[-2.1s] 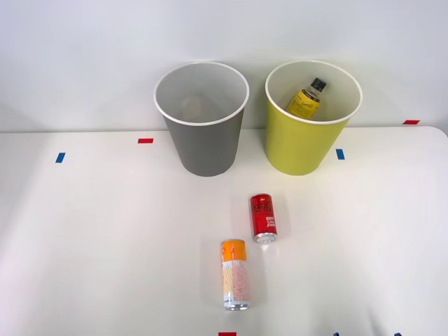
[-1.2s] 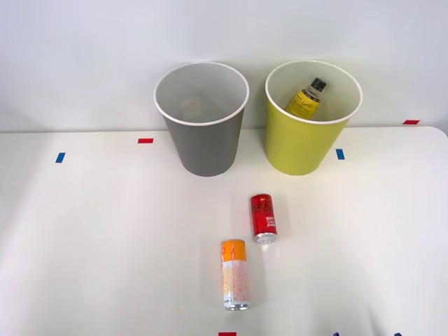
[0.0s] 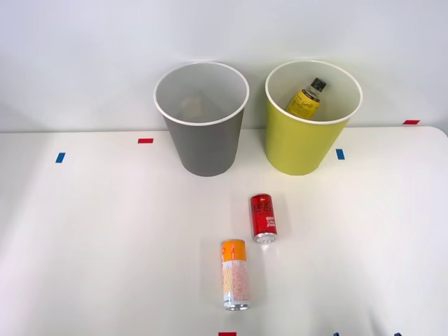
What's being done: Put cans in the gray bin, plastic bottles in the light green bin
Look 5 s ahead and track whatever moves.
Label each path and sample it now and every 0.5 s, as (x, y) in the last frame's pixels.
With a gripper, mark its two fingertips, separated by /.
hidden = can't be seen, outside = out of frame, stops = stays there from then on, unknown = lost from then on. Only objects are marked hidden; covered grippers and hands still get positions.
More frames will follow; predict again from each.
robot's right gripper: outside outside outside outside outside outside outside (336, 318)/(390, 317) (329, 294)/(381, 296) (326, 290)/(379, 292) (313, 273)/(363, 278)

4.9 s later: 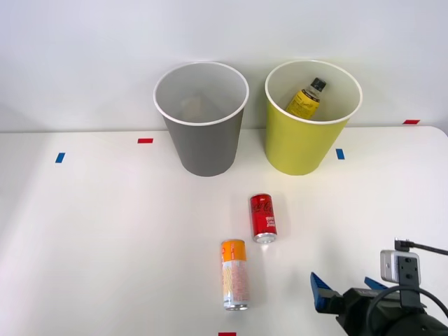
red Coca-Cola can: (263, 218) (263, 218) (263, 218) (263, 218) (263, 218) (263, 218) (263, 218) (264, 218) (266, 218) (268, 218) (267, 204)
robot's right gripper: (317, 279)/(367, 284) (289, 248)/(334, 257) (270, 222)/(313, 228) (264, 214)/(308, 220) (252, 206)/(295, 212) (247, 207)/(289, 211) (240, 210)/(281, 212) (240, 210)/(281, 211) (246, 214)/(287, 215) (261, 215)/(275, 215) (267, 209)/(268, 209)

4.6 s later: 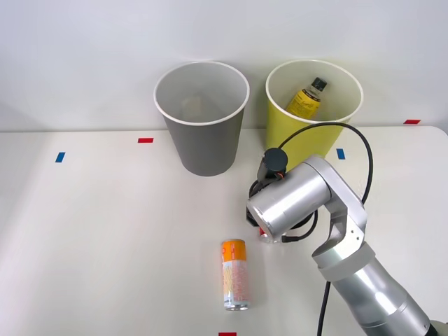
red Coca-Cola can: (268, 218) (267, 201) (265, 183) (264, 160) (262, 128) (254, 90) (233, 54) (216, 40) (206, 40) hidden hidden
robot's right gripper: (265, 216)/(273, 216) (266, 205)/(266, 204) (266, 183)/(267, 183) (265, 153)/(266, 153) (263, 125)/(264, 125) (244, 78)/(245, 78) (226, 44)/(227, 44) (208, 26)/(209, 26) (196, 30)/(197, 29) (177, 31)/(220, 22) (191, 47)/(240, 34)

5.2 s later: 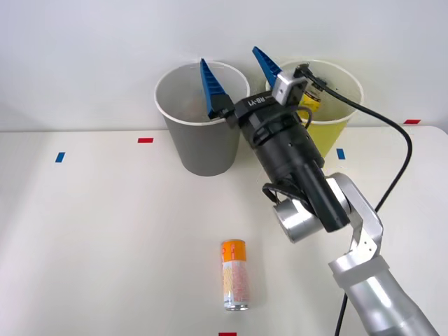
robot's right gripper: (205, 62)/(253, 51) (245, 97)/(291, 89) (291, 163)/(335, 154) (317, 224)/(369, 216) (333, 251)/(389, 247) (350, 268)/(408, 266) (350, 272)/(406, 272) (341, 295)/(397, 292) (328, 312)/(386, 301) (326, 316)/(384, 306) (325, 316)/(384, 306)

